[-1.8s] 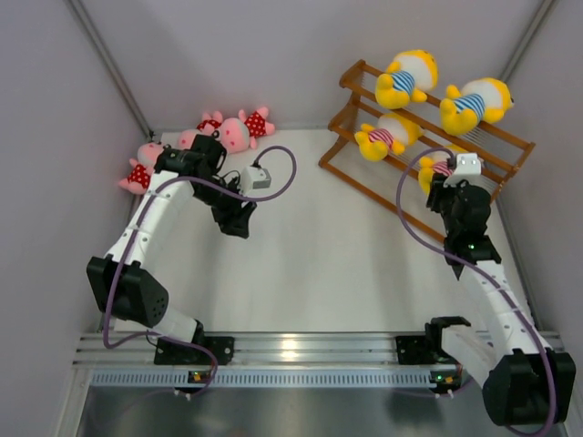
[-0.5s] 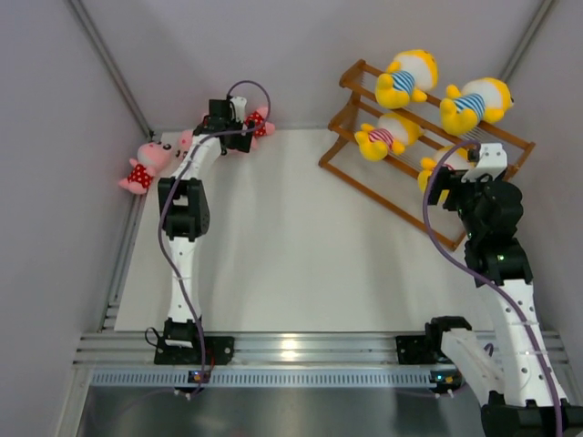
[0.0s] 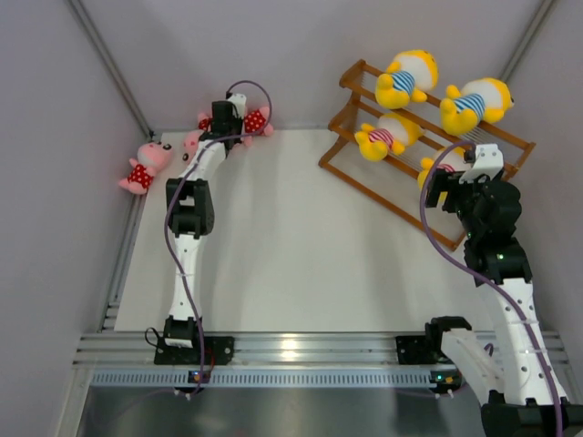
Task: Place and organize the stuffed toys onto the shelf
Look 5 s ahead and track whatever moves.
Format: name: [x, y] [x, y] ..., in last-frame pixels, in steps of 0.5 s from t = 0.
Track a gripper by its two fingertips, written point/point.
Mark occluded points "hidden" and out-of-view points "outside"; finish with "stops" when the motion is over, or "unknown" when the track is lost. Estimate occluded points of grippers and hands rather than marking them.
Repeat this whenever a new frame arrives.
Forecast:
pink plush toy in red polka-dot dress: [243, 129] [253, 156] [255, 208] [255, 227] [255, 225] [313, 204] [346, 185] [358, 169] [362, 169] stops
robot's left gripper: [234, 135]/[234, 135] [240, 158]/[241, 159] [241, 212]/[242, 213] [242, 225]/[242, 227] [238, 222]/[240, 226] [211, 204]/[218, 208] stops
robot's right gripper: [430, 179]/[466, 177] [419, 179]/[454, 167] [320, 220]/[332, 191] [285, 237]/[291, 211] [277, 233]/[278, 232] [326, 220]/[328, 219] [344, 203]/[346, 203] [354, 182]/[356, 182] [352, 184]/[361, 184] [347, 192]/[370, 192] [339, 202]/[361, 198]

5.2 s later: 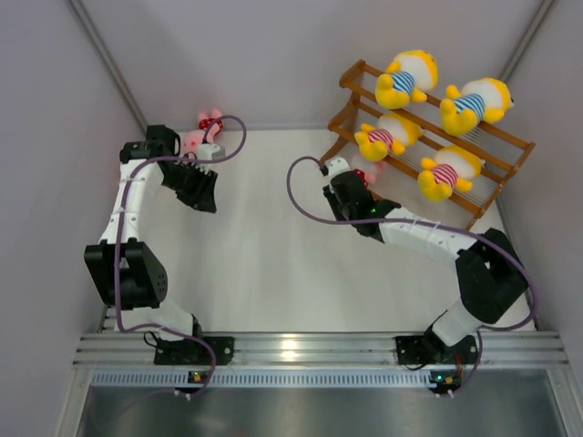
pink plush toy in red polka-dot dress: [363, 168] [365, 168] [367, 163] [370, 158] stops
pink plush toy in red polka-dot dress: [203, 136] [203, 136] [203, 136] [203, 136] [203, 136] [203, 136] [217, 170] [232, 199] [246, 223] [261, 242] [343, 227]
robot's left gripper: [209, 206]/[216, 210] [209, 205]/[215, 210] [208, 206]/[215, 210] [196, 192]/[204, 196] [183, 153]/[209, 161] [192, 139]/[205, 143] [210, 168]/[212, 168] [237, 226]/[237, 228] [254, 231]/[254, 234] [257, 223]/[257, 242] [241, 221]/[249, 242]
robot's right gripper: [337, 205]/[344, 201] [343, 207]/[344, 207] [356, 188]/[357, 188] [349, 188]/[354, 184] [334, 186]/[351, 174] [342, 204]/[359, 192] [346, 197]/[374, 179] [324, 219]/[338, 194] [294, 249]/[295, 222] [284, 244]/[284, 243] [345, 231]/[346, 230]

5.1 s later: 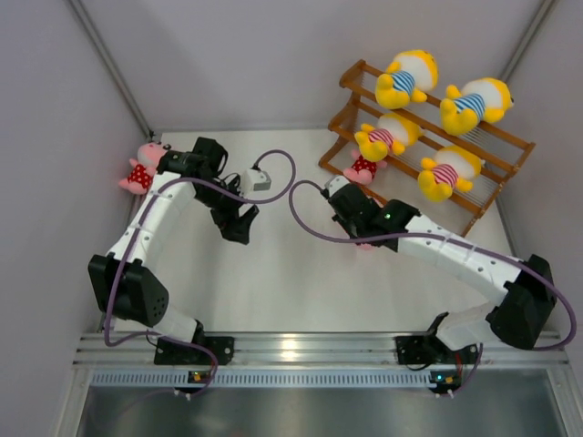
pink plush toy in red polka-dot dress: [366, 223] [394, 203] [403, 179] stops
pink plush toy in red polka-dot dress: [147, 168] [147, 168] [147, 168] [147, 168] [147, 168] [147, 168] [147, 168] [151, 170] [190, 182] [236, 209] [243, 212]
robot's left gripper: [239, 221]/[248, 242] [235, 221]/[245, 242] [233, 222]/[242, 245] [231, 223]/[241, 246] [203, 198]/[223, 218] [153, 162]/[179, 170] [150, 145]/[175, 152] [160, 159]/[160, 159] [198, 157]/[198, 157] [249, 191]/[249, 191] [253, 193]/[253, 193]
robot's right gripper: [360, 228]/[361, 227] [388, 211]/[389, 211] [392, 189]/[393, 188] [384, 198]/[395, 189] [368, 194]/[390, 178] [366, 196]/[391, 181] [369, 204]/[393, 189] [368, 199]/[394, 185] [311, 226]/[324, 199] [249, 246]/[242, 221] [219, 258]/[210, 229]

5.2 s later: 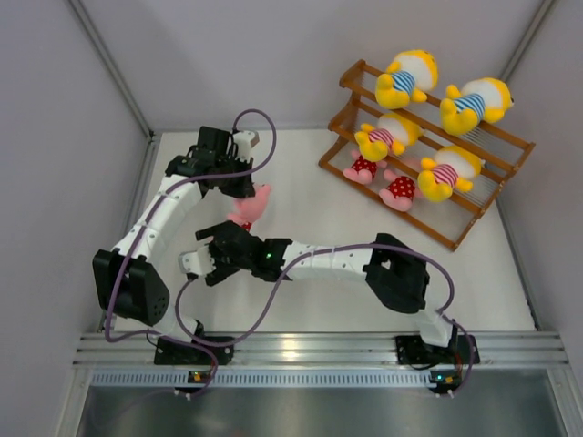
pink plush toy in red polka-dot dress: [244, 212] [249, 210] [268, 210] [305, 212] [319, 207] [307, 198] [296, 202] [285, 208] [280, 216] [280, 224] [300, 231]
robot's left gripper: [253, 193]/[253, 193] [254, 192]/[254, 192] [250, 188]/[265, 194] [245, 169]/[267, 186] [266, 197]/[277, 215] [278, 202]/[282, 220] [282, 202]/[285, 211] [277, 209]/[277, 209] [270, 218]/[270, 218] [272, 225]/[272, 225] [272, 227]/[272, 228]
robot's right gripper: [216, 259]/[210, 231] [226, 240]/[223, 214] [239, 234]/[239, 231] [294, 213]/[295, 211] [301, 202]/[302, 200] [292, 199]/[293, 196] [286, 198]/[287, 195] [289, 199]/[301, 171] [294, 220]/[303, 193] [284, 232]/[289, 207] [285, 233]/[285, 231]

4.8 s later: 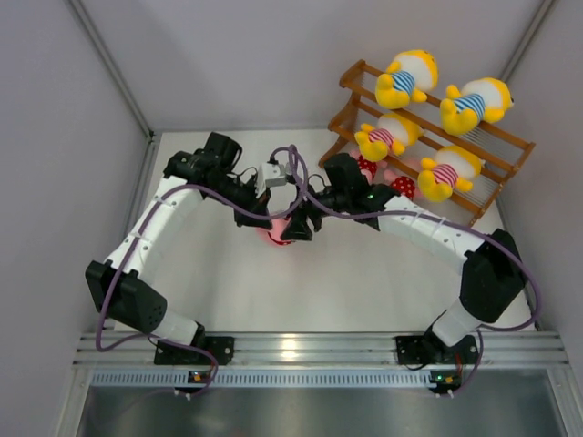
pink plush toy in red polka-dot dress: [279, 226] [326, 237] [385, 235] [430, 228] [439, 217] [441, 214] [443, 214] [444, 214] [444, 214] [448, 210] [452, 208]
robot's left gripper: [272, 226]/[272, 226] [268, 215]/[272, 228] [264, 212]/[270, 225] [264, 212]/[270, 225] [265, 206]/[271, 219] [265, 206]/[271, 219] [264, 205]/[270, 219] [261, 203]/[267, 218] [259, 203]/[265, 218] [256, 202]/[263, 217] [251, 208]/[258, 223]
robot's right gripper: [281, 238]/[285, 222] [318, 241]/[320, 239] [382, 248]/[384, 246] [414, 230]/[416, 228] [428, 217]/[430, 216] [428, 219]/[431, 215] [422, 232]/[436, 210] [400, 235]/[407, 220] [428, 248]/[429, 243] [440, 234]/[441, 230] [413, 240]/[418, 225]

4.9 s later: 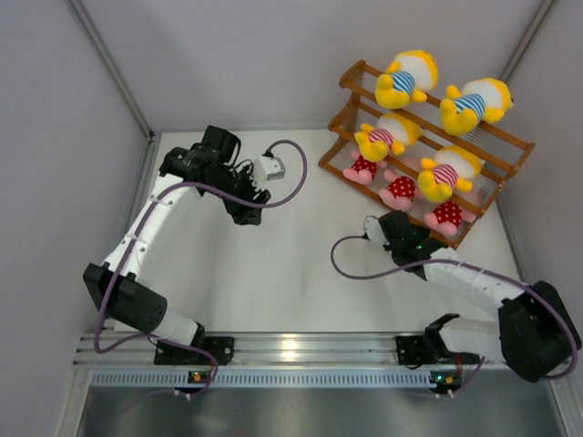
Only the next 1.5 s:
robot's left gripper: [253, 207]/[260, 222] [236, 226]/[247, 239] [221, 231]/[234, 244] [218, 235]/[233, 248]
robot's right gripper: [421, 237]/[424, 228] [391, 239]/[419, 221] [433, 216]/[472, 225] [494, 219]/[528, 246]

